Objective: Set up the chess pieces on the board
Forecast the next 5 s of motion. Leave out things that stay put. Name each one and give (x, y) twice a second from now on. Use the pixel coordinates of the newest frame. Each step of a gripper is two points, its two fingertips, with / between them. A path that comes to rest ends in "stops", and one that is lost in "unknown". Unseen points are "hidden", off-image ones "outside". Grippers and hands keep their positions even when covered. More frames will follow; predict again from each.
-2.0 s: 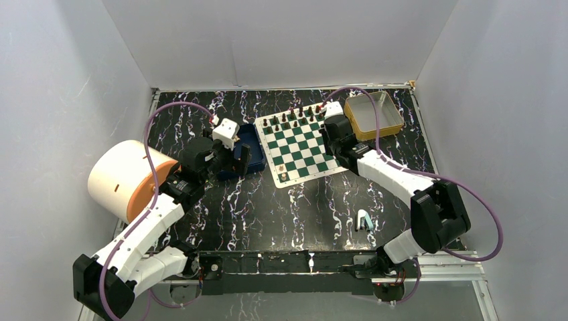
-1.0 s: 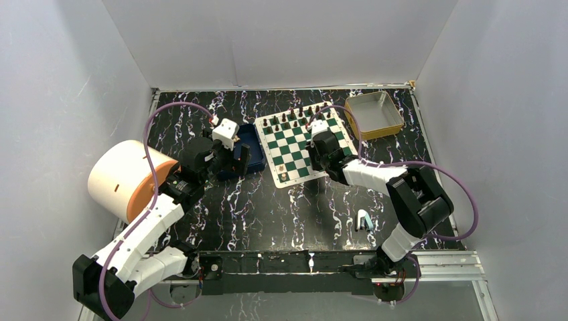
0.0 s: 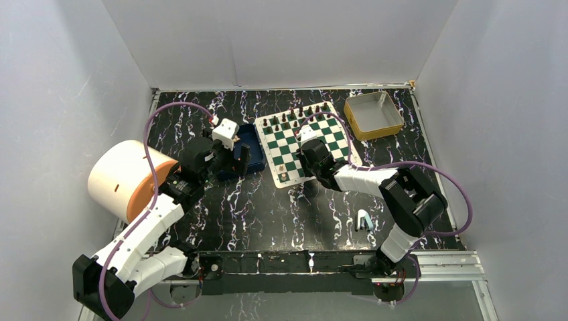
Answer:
robot's left gripper: (226, 144)/(251, 155) (226, 144)/(251, 155) (226, 144)/(251, 155) (226, 144)/(251, 155) (226, 144)/(250, 155) (230, 147)/(251, 153) (228, 147)/(237, 149) (222, 143)/(228, 147) (216, 141)/(220, 143) stops
robot's right gripper: (304, 165)/(307, 164) (309, 165)/(312, 163) (310, 165)/(313, 163) (311, 165)/(314, 164) (308, 169)/(319, 165) (307, 152)/(331, 146) (316, 161)/(340, 154) (311, 166)/(335, 157) stops

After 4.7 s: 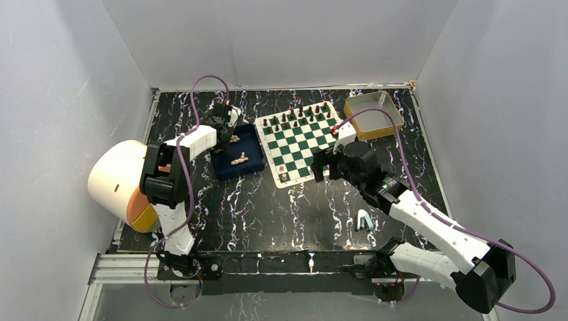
robot's left gripper: (217, 144)/(221, 146) (220, 144)/(223, 145) (227, 139)/(229, 139) (249, 139)/(252, 140) (276, 147)/(279, 149) (291, 160)/(294, 162) (288, 164)/(291, 165) (289, 164)/(292, 166) (289, 164)/(292, 165) (289, 158)/(295, 162) (280, 141)/(286, 145)
robot's right gripper: (312, 165)/(335, 156) (312, 166)/(335, 158) (315, 173)/(338, 165) (320, 170)/(344, 163) (329, 166)/(354, 161) (334, 163)/(360, 159) stops

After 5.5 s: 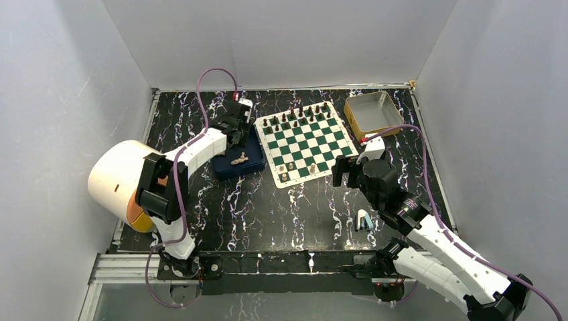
tall light wooden chess piece: hidden hidden hidden hidden hidden hidden hidden (258, 153) (269, 169) (269, 174) (270, 176)
robot's left gripper: (231, 139)/(239, 141) (227, 141)/(235, 142) (231, 144)/(236, 145) (230, 142)/(235, 143) (231, 141)/(234, 142) (230, 138)/(233, 139) (236, 134)/(240, 135) (256, 161)/(259, 162) (265, 173)/(267, 174) stops
robot's right gripper: (333, 166)/(359, 163) (333, 167)/(358, 163) (331, 168)/(356, 164) (330, 168)/(356, 164) (330, 168)/(356, 164) (329, 168)/(354, 164) (309, 177)/(330, 166) (293, 179)/(304, 157) (275, 178)/(278, 163) (268, 177)/(268, 173) (268, 181)/(270, 177)

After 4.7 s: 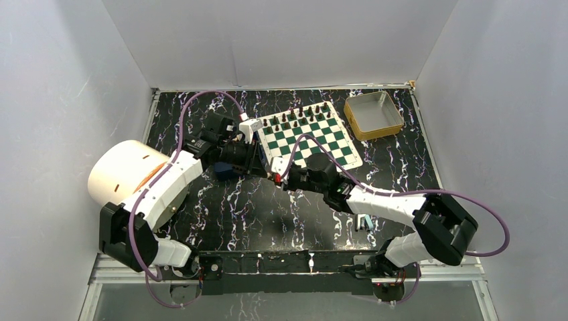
tall light wooden chess piece: (269, 176) hidden hidden (266, 195) (266, 195) (266, 195) (266, 195) hidden hidden hidden (264, 196)
robot's left gripper: (265, 175)/(267, 175) (267, 177)/(270, 178) (263, 178)/(266, 179) (262, 191)/(265, 192) (265, 192)/(269, 194) (266, 177)/(276, 180) (231, 141)/(255, 145) (211, 145)/(237, 150) stops
robot's right gripper: (267, 177)/(269, 173) (269, 183)/(271, 178) (277, 199)/(287, 176) (299, 190)/(316, 171) (309, 179)/(331, 165) (301, 181)/(320, 172) (287, 180)/(298, 175) (268, 187)/(279, 182) (261, 194)/(269, 189) (264, 194)/(266, 192) (268, 189)/(269, 188)

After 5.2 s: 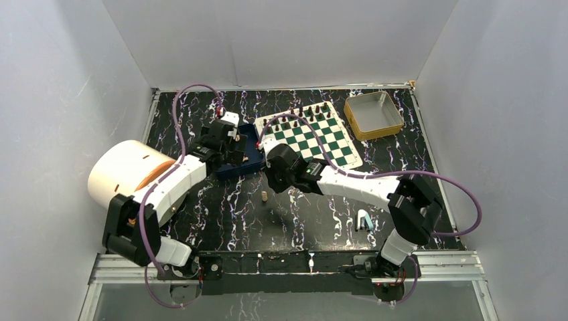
tall light wooden chess piece: (264, 196) (264, 196) hidden hidden hidden hidden hidden hidden (281, 197) stops
robot's left gripper: (210, 151)/(236, 156) (217, 152)/(243, 154) (217, 142)/(236, 136) (211, 129)/(229, 119) (193, 123)/(214, 112) (201, 144)/(221, 134) (209, 159)/(229, 154) (223, 165)/(237, 165) (251, 172)/(262, 179) (268, 180)/(273, 188) (276, 193)/(279, 200)
robot's right gripper: (270, 185)/(271, 184) (259, 186)/(265, 180) (258, 191)/(264, 185) (261, 200)/(267, 193) (262, 201)/(266, 195) (261, 194)/(265, 188) (265, 198)/(270, 192) (277, 194)/(286, 188) (308, 179)/(318, 176) (320, 171)/(329, 170) (321, 168)/(330, 168)

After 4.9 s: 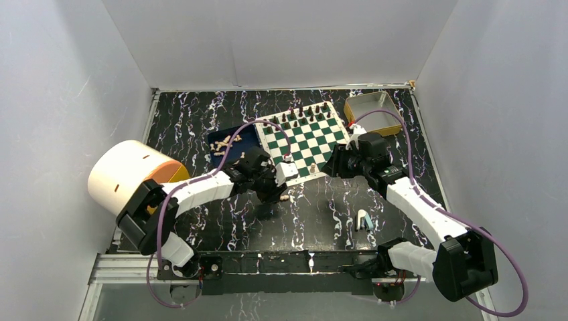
tall light wooden chess piece: (281, 197) (281, 197) (281, 197) (285, 191) (289, 186) (291, 186) (302, 175) (320, 167) hidden hidden hidden
robot's left gripper: (277, 192)/(279, 199) (275, 197)/(278, 203) (277, 200)/(278, 204) (279, 195)/(281, 198) (289, 187)/(291, 191) (290, 188)/(292, 191) (279, 178)/(293, 196) (251, 150)/(270, 157) (239, 148)/(260, 155) (234, 151)/(256, 159) (234, 151)/(256, 159)
robot's right gripper: (322, 169)/(331, 168) (320, 167)/(329, 167) (321, 167)/(329, 167) (306, 173)/(315, 173) (293, 184)/(299, 184) (292, 180)/(294, 180) (303, 170)/(305, 170) (323, 158)/(326, 157) (325, 157)/(328, 156) (323, 160)/(326, 159) (322, 160)/(325, 159)

